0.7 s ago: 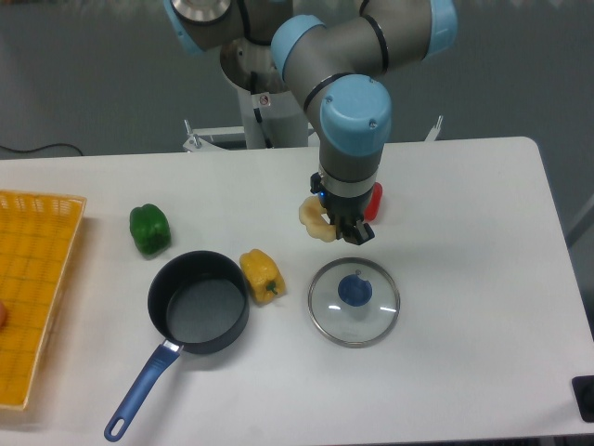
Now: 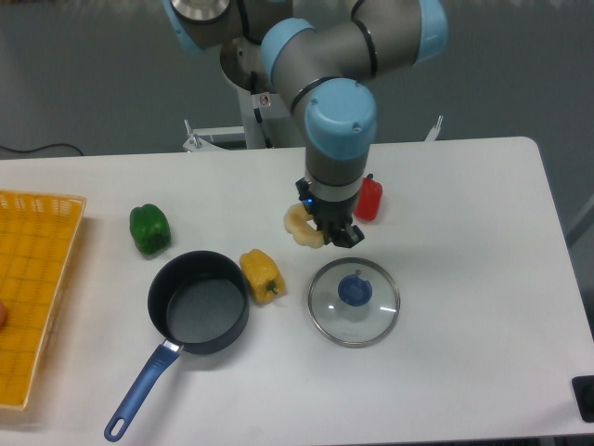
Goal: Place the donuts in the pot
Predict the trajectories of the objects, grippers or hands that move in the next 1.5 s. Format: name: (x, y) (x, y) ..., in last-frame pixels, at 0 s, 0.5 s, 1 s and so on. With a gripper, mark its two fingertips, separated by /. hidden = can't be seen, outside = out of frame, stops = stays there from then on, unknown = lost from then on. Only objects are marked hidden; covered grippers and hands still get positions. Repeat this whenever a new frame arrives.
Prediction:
pale glazed donut: (304, 226) (262, 243) (211, 286) (198, 310)
gripper: (332, 241)/(324, 231) (290, 251)/(280, 242) (237, 294)/(225, 287) (219, 305)/(198, 293)

